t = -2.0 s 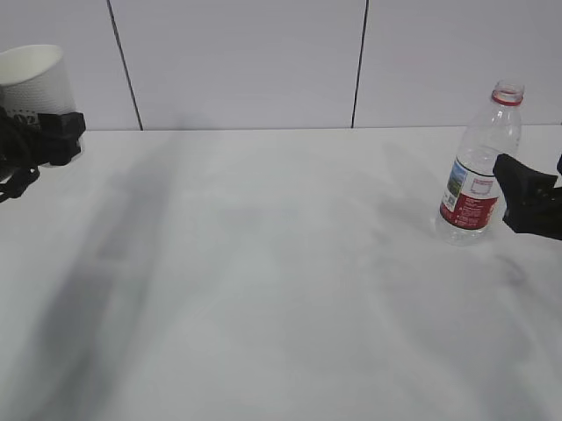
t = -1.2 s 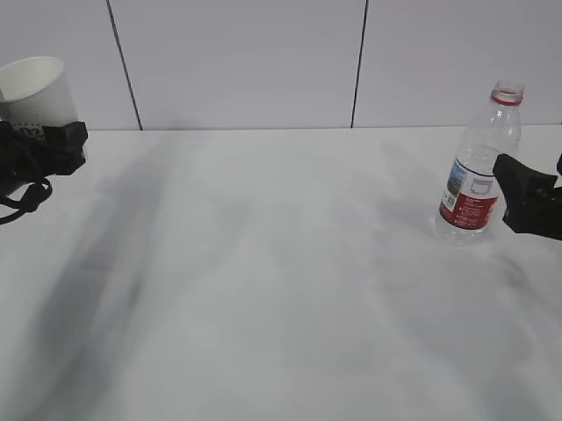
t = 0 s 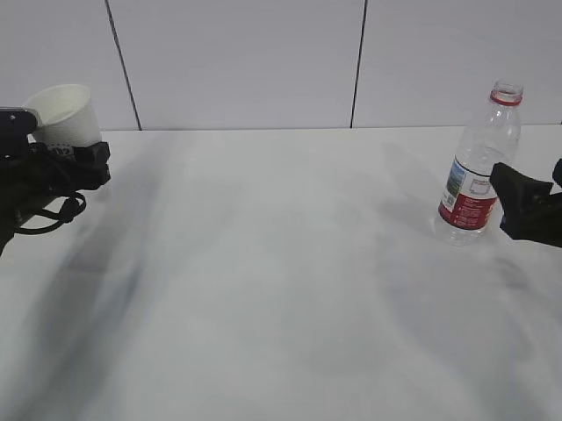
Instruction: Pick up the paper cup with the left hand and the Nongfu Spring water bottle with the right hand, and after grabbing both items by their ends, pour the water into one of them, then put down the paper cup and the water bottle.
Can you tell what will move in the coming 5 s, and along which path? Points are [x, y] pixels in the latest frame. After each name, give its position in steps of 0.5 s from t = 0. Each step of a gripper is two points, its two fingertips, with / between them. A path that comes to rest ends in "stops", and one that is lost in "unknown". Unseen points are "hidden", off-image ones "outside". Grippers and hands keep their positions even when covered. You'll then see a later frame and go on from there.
white paper cup with green logo: [69, 134] [74, 157] [78, 169] [79, 175] stops
robot's left gripper: [66, 147]/[104, 147] [69, 170]/[106, 169] [74, 185]/[109, 183] [75, 190]/[111, 187] [75, 190]/[113, 188] [73, 197]/[117, 195] [56, 197]/[103, 196] [32, 206]/[82, 205] [9, 204]/[61, 202] outside/[39, 165] outside/[20, 155]
robot's right gripper: [498, 174]/[552, 169] [497, 176]/[551, 171] [497, 176]/[551, 171] [493, 182]/[546, 177] [492, 183]/[545, 177] [489, 184]/[542, 179] [489, 184]/[542, 179] [488, 184]/[541, 179] [490, 183]/[542, 178] [496, 180]/[550, 174] [516, 181]/outside

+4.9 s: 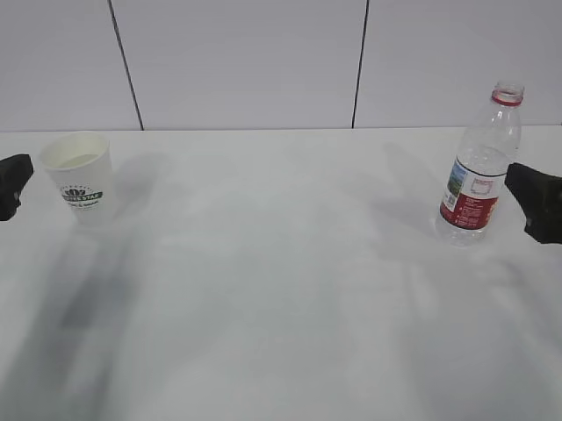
robot's left gripper: outside/[25, 162] outside/[7, 156] outside outside outside outside outside outside stops
robot's right gripper: [512, 175]/outside [534, 182]/outside [560, 198]/outside outside outside outside outside outside outside outside outside

